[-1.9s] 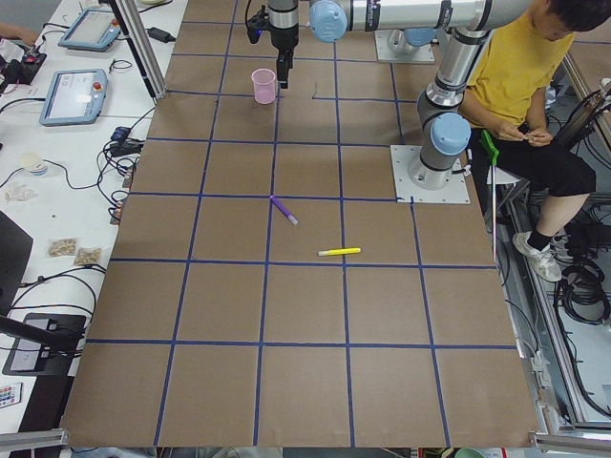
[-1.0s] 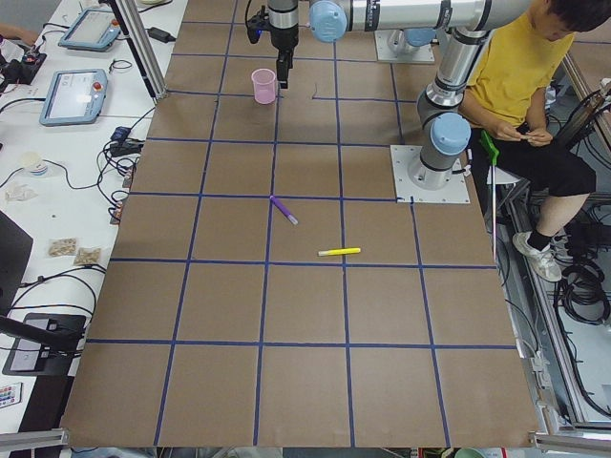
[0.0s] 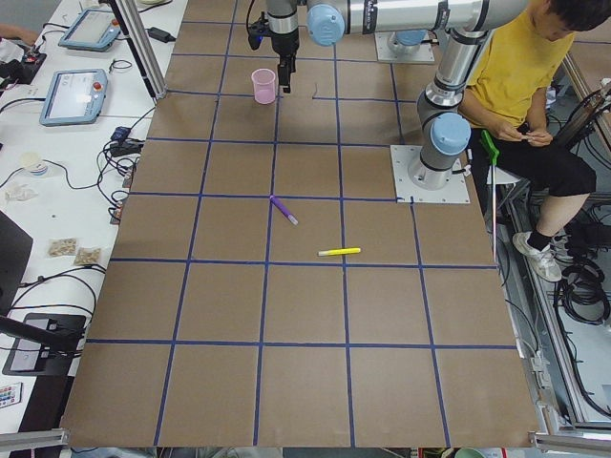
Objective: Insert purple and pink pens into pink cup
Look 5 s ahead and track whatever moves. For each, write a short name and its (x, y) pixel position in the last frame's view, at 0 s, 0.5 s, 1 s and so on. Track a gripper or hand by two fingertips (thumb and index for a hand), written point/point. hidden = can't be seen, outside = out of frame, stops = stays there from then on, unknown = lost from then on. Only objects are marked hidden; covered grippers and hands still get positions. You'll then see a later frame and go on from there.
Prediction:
purple pen: (284, 210) (284, 210) (284, 210) (284, 210) (284, 210) (284, 210) (284, 210) (282, 208) (280, 206) (280, 196) (280, 179)
pink pen: hidden hidden hidden (313, 18) (313, 18) (313, 18) (313, 18) (305, 11) (297, 4) (285, 5) (269, 14)
robot's left gripper: (287, 93)/(292, 74) (287, 145)/(299, 126) (269, 190)/(288, 175) (262, 205)/(282, 191) (264, 207)/(283, 193) (265, 207)/(283, 194) (271, 206)/(279, 200) (273, 205)/(277, 201) (271, 202)/(274, 200) (265, 189)/(269, 186) (266, 168)/(270, 165)
robot's right gripper: outside outside outside (315, 4)/outside (312, 10)/(296, 6) (318, 14)/(302, 12) (320, 18)/(305, 16) (314, 18)/(307, 17) (307, 12)/(304, 11) outside (267, 1)/(262, 1)

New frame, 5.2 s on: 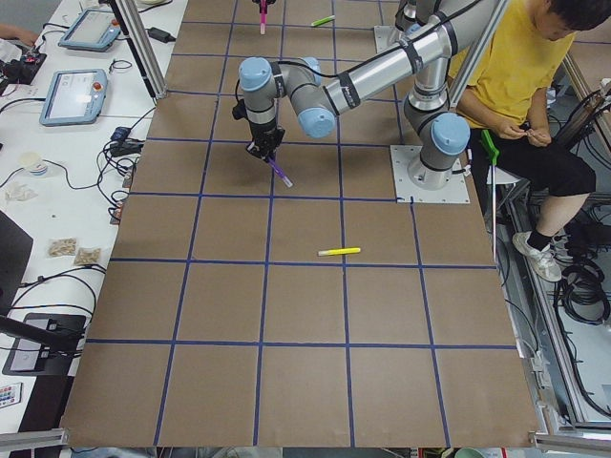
purple pen: (280, 172) (281, 159) (278, 150) (274, 141) (266, 115) (258, 88) (258, 79) (259, 74) (261, 70) (261, 84) (261, 84)
pink pen: (263, 17) (264, 39) hidden hidden hidden (264, 82) stops
hand on the right: (527, 132)/(530, 139) (527, 133)/(528, 139) (525, 134)/(524, 140) (522, 135)/(520, 141) (524, 137)/(520, 143) (525, 139)/(519, 145) (525, 138)/(518, 144) (524, 136)/(517, 142) (524, 134)/(516, 140) (529, 125)/(525, 137) (531, 130)/(529, 142)
robot's left gripper: (267, 162)/(271, 159) (268, 147)/(271, 144) (265, 139)/(269, 135) (262, 130)/(266, 127) (259, 119)/(262, 115) (250, 86)/(253, 83) (246, 42)/(250, 40) (245, 45)/(249, 43) (252, 53)/(256, 51) (249, 56)/(259, 51) (240, 64)/(258, 53)
robot's right gripper: (265, 15)/(261, 14) (267, 42)/(262, 42) (270, 56)/(265, 55) (270, 59)/(265, 58) (273, 51)/(252, 47) (276, 1)/outside outside outside outside outside outside

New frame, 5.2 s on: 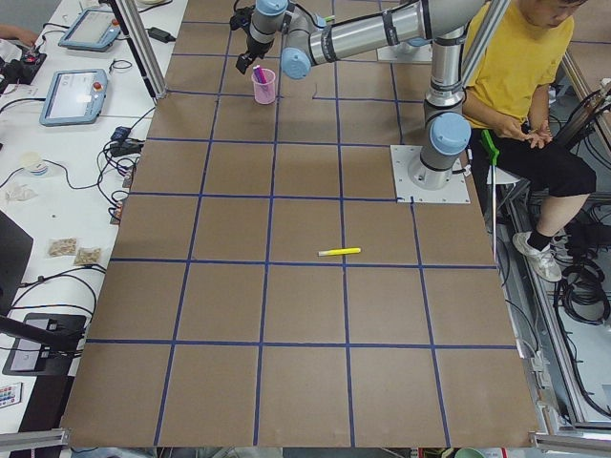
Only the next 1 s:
hand on the left: (527, 134)/(531, 137) (511, 141)/(509, 146) (495, 147)/(490, 155)
hand on the right: (532, 133)/(531, 144) (531, 146)/(535, 152) (530, 157)/(538, 159)
robot's left gripper: (244, 74)/(260, 60) (269, 85)/(282, 68) (284, 78)/(290, 59)

